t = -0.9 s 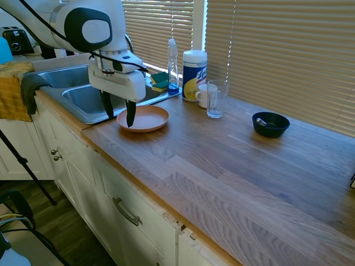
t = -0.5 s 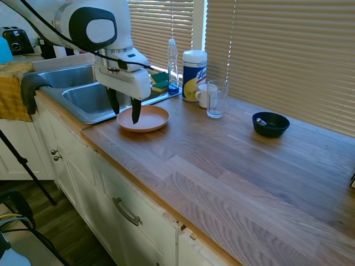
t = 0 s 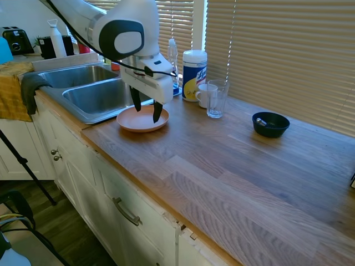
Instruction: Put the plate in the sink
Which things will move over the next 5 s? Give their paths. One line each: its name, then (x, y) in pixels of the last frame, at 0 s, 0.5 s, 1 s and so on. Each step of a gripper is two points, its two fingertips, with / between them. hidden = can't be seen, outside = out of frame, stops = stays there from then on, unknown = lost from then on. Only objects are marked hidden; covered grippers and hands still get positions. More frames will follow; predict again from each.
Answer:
orange plate: (143, 119) (143, 119) (143, 119) (140, 117) (137, 116) (135, 115) (127, 99) (110, 88) (97, 86) (100, 103) (103, 112)
gripper: (156, 120)/(141, 110) (167, 128)/(151, 117) (164, 130)/(148, 118) (160, 128)/(150, 120) (156, 126)/(153, 123) (154, 123)/(154, 123) (148, 106)/(148, 106) (129, 88)/(129, 88) (113, 86)/(113, 86) (112, 104)/(112, 104) (114, 112)/(114, 112)

